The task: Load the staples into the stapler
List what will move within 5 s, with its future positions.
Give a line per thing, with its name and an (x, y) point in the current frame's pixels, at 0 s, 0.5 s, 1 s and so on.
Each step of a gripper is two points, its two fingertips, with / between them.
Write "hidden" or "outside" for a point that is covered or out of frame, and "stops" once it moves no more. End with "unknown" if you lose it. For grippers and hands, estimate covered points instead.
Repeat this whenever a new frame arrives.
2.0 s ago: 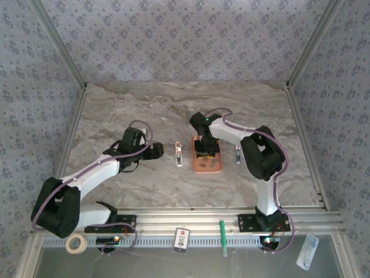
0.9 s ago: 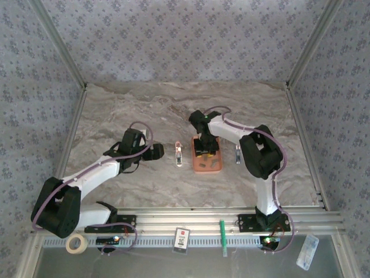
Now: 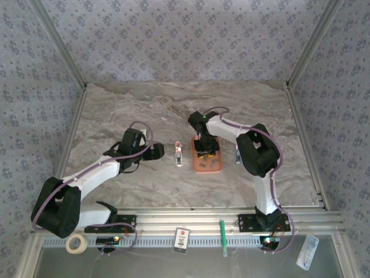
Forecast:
robot's left gripper: (145, 151)/(161, 149) (145, 151)/(162, 149) (143, 145)/(160, 143) (155, 151)/(168, 150) (177, 150)/(191, 151) (187, 149)/(202, 150) (192, 153)/(207, 154) (195, 154)/(210, 155) (182, 139)/(199, 140) (137, 143)/(154, 138) (135, 144)/(152, 138)
robot's right gripper: (203, 157)/(208, 156) (204, 157)/(207, 156) (202, 150)/(205, 150) (203, 150)/(206, 150) (214, 152)/(217, 152) (218, 153)/(222, 153) (223, 153)/(226, 154) (224, 153)/(228, 154) (214, 152)/(218, 152) (196, 154)/(200, 154) (181, 154)/(185, 154)

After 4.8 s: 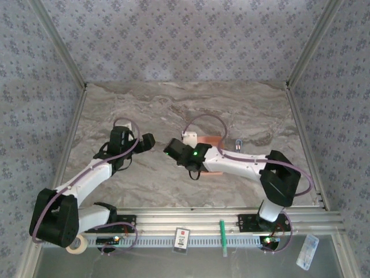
robot's right gripper: (185, 154)/(189, 154) (180, 156)/(184, 156) (178, 157)/(182, 157) (178, 155)/(181, 156) (178, 157)/(181, 157) (177, 158)/(181, 158) (177, 156)/(182, 156) (196, 147)/(202, 147) (210, 152)/(217, 152) stops

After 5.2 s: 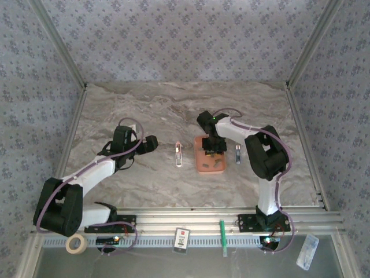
robot's left gripper: (139, 146)/(155, 141) (139, 146)/(155, 141) (144, 143)/(159, 140) (154, 143)/(167, 143) stops
robot's right gripper: (210, 154)/(216, 154) (211, 153)/(214, 153) (215, 150)/(218, 150) (234, 184)/(237, 185) (234, 187)/(239, 188) (234, 186)/(239, 188) (235, 181)/(238, 182) (241, 158)/(244, 159) (239, 156)/(242, 156) (238, 154)/(240, 154) (236, 153)/(239, 154)

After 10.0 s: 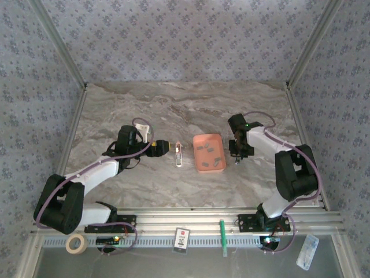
robot's right gripper: (237, 155)/(240, 155) (237, 157)/(240, 157) (237, 156)/(240, 156) (237, 156)/(239, 156) (237, 157)/(239, 157) (238, 155)/(240, 156) (238, 157)/(240, 157) (236, 156)/(239, 156) (239, 154)/(242, 154) (246, 170)/(249, 171) (244, 174)/(249, 176)

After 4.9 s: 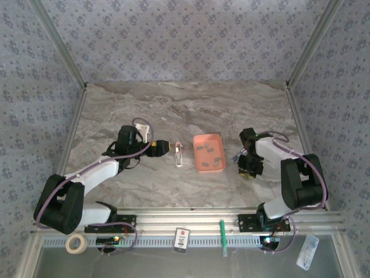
robot's left gripper: (155, 144)/(169, 145) (155, 144)/(169, 145) (155, 144)/(169, 145) (155, 144)/(169, 145) (156, 144)/(169, 145) (165, 138)/(178, 140) stops
robot's right gripper: (244, 174)/(249, 176) (244, 174)/(249, 176) (244, 174)/(249, 176) (245, 175)/(248, 177) (245, 163)/(247, 164) (255, 161)/(257, 162) (252, 156)/(254, 157) (251, 151)/(253, 152) (251, 148)/(253, 149) (250, 145)/(252, 146) (248, 144)/(249, 145)

